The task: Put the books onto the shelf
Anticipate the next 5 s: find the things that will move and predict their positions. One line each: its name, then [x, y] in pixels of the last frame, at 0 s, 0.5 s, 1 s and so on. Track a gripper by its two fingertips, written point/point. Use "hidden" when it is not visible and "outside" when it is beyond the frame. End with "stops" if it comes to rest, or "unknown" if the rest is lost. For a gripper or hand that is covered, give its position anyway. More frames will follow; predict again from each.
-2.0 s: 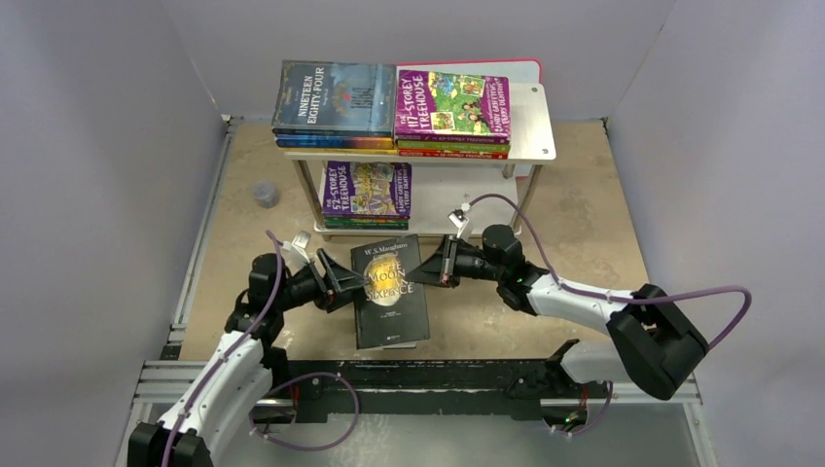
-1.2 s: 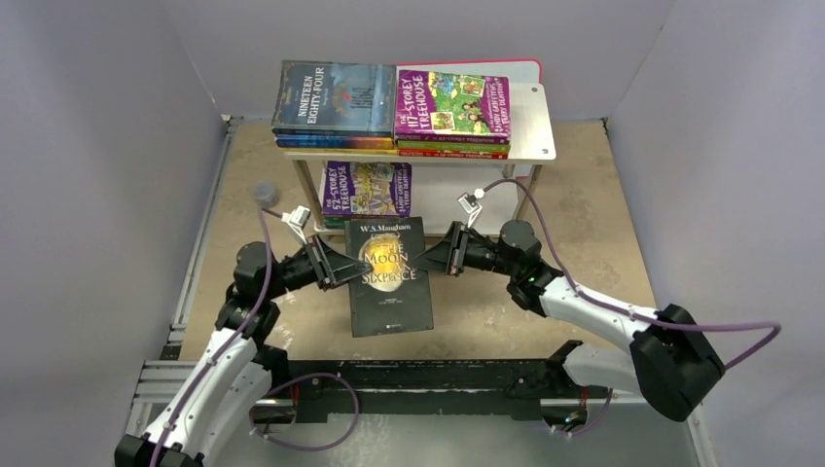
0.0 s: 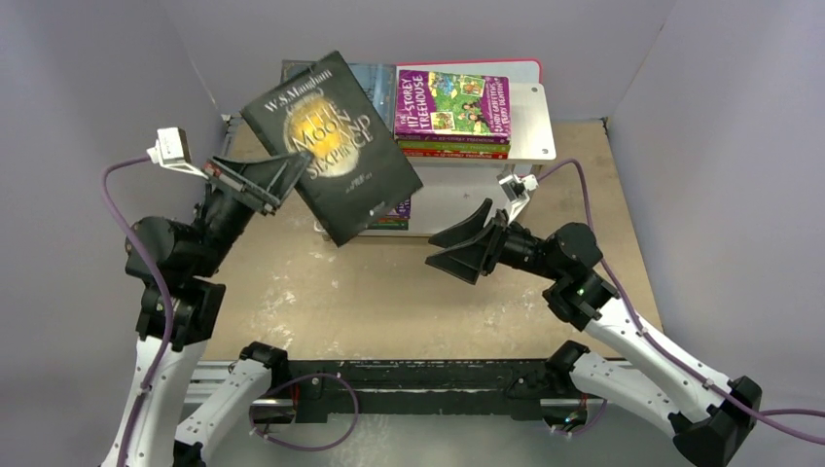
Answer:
black Moon and Sixpence book: [331, 147] [292, 74] [308, 75] [323, 77] [327, 86] [329, 95] [331, 103] [327, 103] [323, 102] [319, 98] [318, 96]
robot's left gripper: [308, 149]/[308, 148] [273, 85]/[272, 80] [302, 75]/[301, 69] [309, 86]/[308, 79] [305, 112]/[306, 89] [301, 127]/[318, 107] [298, 135]/[320, 119] [229, 134]/[262, 112] [226, 102]/[257, 79] [235, 104]/[259, 84] [251, 102]/[266, 90]
robot's right gripper: [427, 256]/[429, 238] [435, 256]/[436, 236] [440, 260]/[441, 240] [437, 255]/[442, 238] [427, 224]/[439, 213] [422, 221]/[436, 213] [404, 178]/[420, 170] [388, 165]/[403, 154] [357, 165]/[380, 149] [362, 147]/[374, 139] [370, 134]/[379, 129]

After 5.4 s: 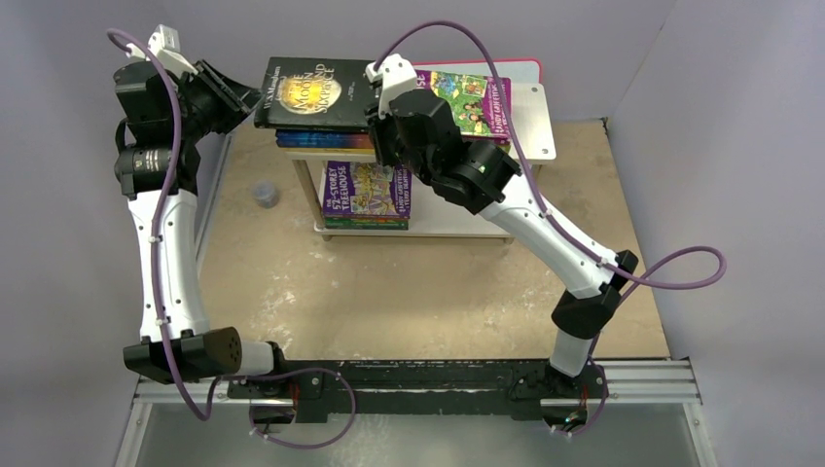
robot's left gripper: [258, 96]/[263, 91] [265, 88]/[268, 85] [268, 82]/[270, 80] [269, 79]/[271, 77] [270, 78]/[271, 76] [270, 73]/[271, 72] [274, 73]/[274, 72] [266, 80]/[275, 69] [252, 94]/[269, 79] [267, 115]/[284, 102] [277, 114]/[288, 104]
robot's right gripper: [373, 133]/[384, 127] [371, 128]/[392, 119] [379, 116]/[398, 108] [365, 128]/[391, 115] [372, 128]/[392, 117] [378, 124]/[393, 116] [381, 121]/[397, 113] [376, 122]/[403, 110] [375, 122]/[405, 112] [373, 123]/[403, 114] [370, 125]/[399, 116]

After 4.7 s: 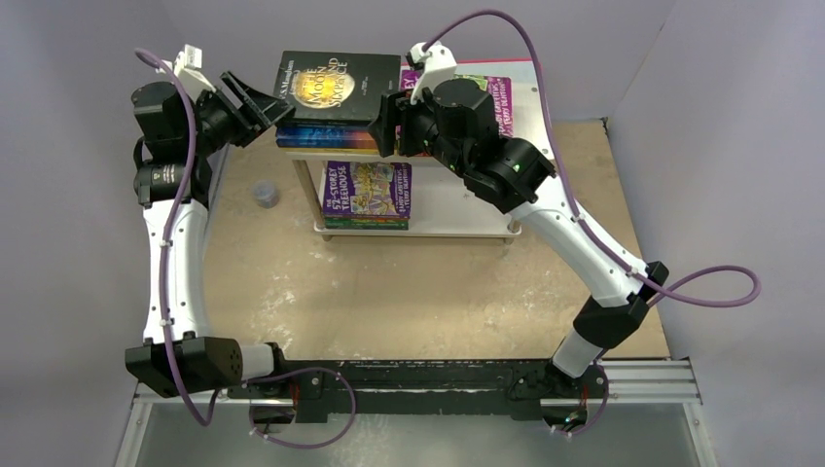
black Moon and Sixpence book: [335, 89] [335, 89] [334, 88] [333, 88] [333, 88] [334, 88] [330, 93] [329, 90] [325, 85] stops
robot's left gripper: [275, 115]/[290, 102] [276, 113]/[285, 104] [277, 112]/[285, 104] [277, 112]/[285, 104] [277, 110]/[284, 101] [279, 108]/[285, 100] [273, 111]/[279, 103] [270, 108]/[275, 101] [263, 100]/[269, 93] stops
robot's right gripper: [372, 125]/[402, 116] [366, 122]/[395, 114] [364, 115]/[396, 109] [360, 113]/[395, 110] [354, 115]/[389, 113] [355, 118]/[390, 116] [356, 125]/[391, 121] [360, 127]/[394, 121] [353, 135]/[388, 128] [356, 131]/[393, 125] [358, 130]/[398, 122]

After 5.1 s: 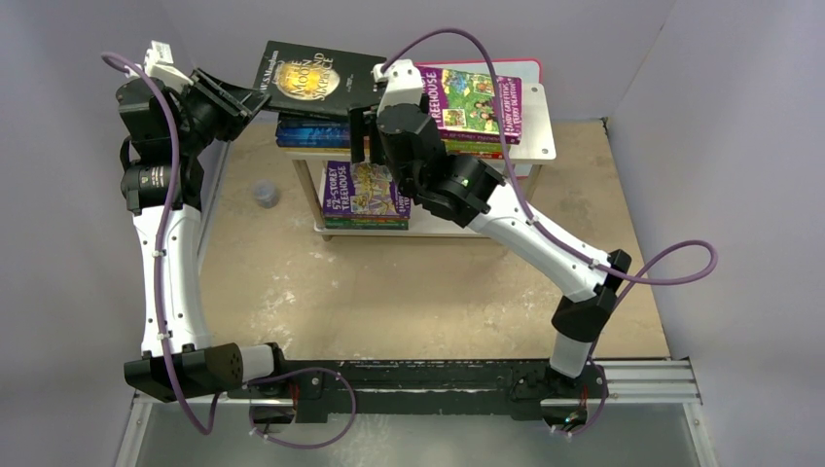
black Moon and Sixpence book: [320, 81] [320, 81] [321, 84] [323, 87] [325, 91] [326, 94] [325, 99] [325, 99] [329, 96] [334, 90] [336, 88]
robot's left gripper: [259, 100]/[264, 93] [259, 100]/[264, 93] [265, 107]/[271, 98] [275, 118]/[282, 109] [274, 119]/[281, 110] [273, 121]/[280, 112] [247, 115]/[263, 100] [261, 112]/[267, 107] [265, 107]/[267, 105] [272, 100]/[273, 98] [271, 88]/[272, 87]
robot's right gripper: [358, 127]/[398, 120] [363, 123]/[405, 115] [359, 123]/[400, 114] [353, 124]/[393, 114] [354, 128]/[392, 118] [355, 135]/[391, 125] [359, 132]/[397, 121] [365, 126]/[394, 118] [370, 120]/[390, 115] [377, 114]/[393, 110] [382, 109]/[392, 107]

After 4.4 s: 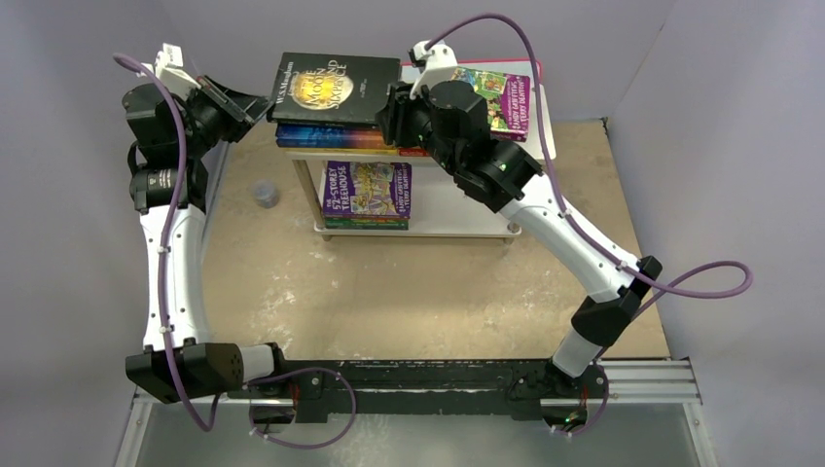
robot's left gripper: [271, 100]/[273, 99] [272, 90]/[273, 89] [274, 91]/[275, 89] [265, 97]/[275, 87] [272, 106]/[282, 95] [272, 108]/[283, 97] [269, 100]/[280, 91] [273, 108]/[283, 97] [276, 112]/[285, 103] [277, 118]/[285, 110] [277, 124]/[285, 116]
robot's right gripper: [376, 114]/[393, 111] [382, 110]/[392, 107] [381, 108]/[394, 105] [375, 110]/[407, 104] [365, 111]/[401, 106] [364, 103]/[401, 103] [365, 106]/[401, 106] [360, 123]/[396, 122] [359, 125]/[395, 122] [359, 129]/[395, 123] [360, 136]/[394, 129]

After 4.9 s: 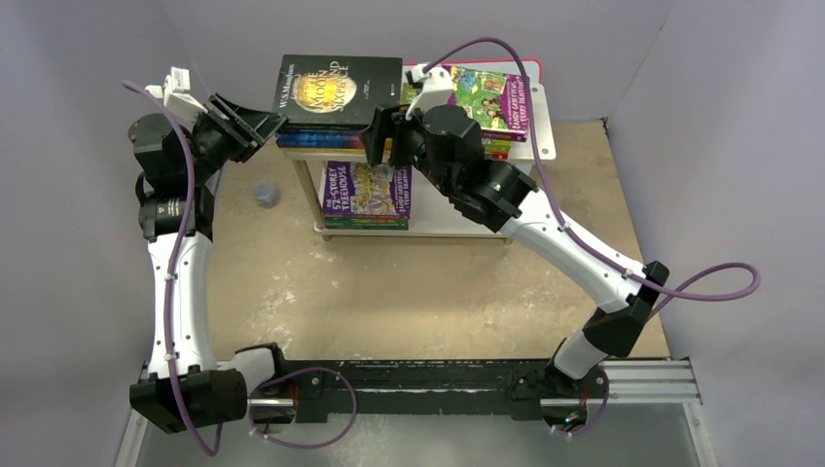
robot's left gripper: [277, 123]/[285, 115] [266, 129]/[279, 118] [232, 136]/[251, 122] [233, 170]/[253, 156] [236, 179]/[256, 166] [237, 182]/[257, 168] [237, 182]/[257, 168] [237, 182]/[257, 168] [238, 182]/[258, 168] [241, 183]/[261, 170] [268, 195]/[290, 189]
robot's right gripper: [360, 134]/[395, 128] [361, 138]/[396, 130] [422, 108]/[462, 99] [492, 85]/[533, 90] [494, 90]/[526, 95] [493, 94]/[511, 96] [506, 91]/[507, 91] [514, 93]/[515, 93] [521, 99]/[526, 98] [509, 93]/[521, 92] [502, 103]/[539, 105]

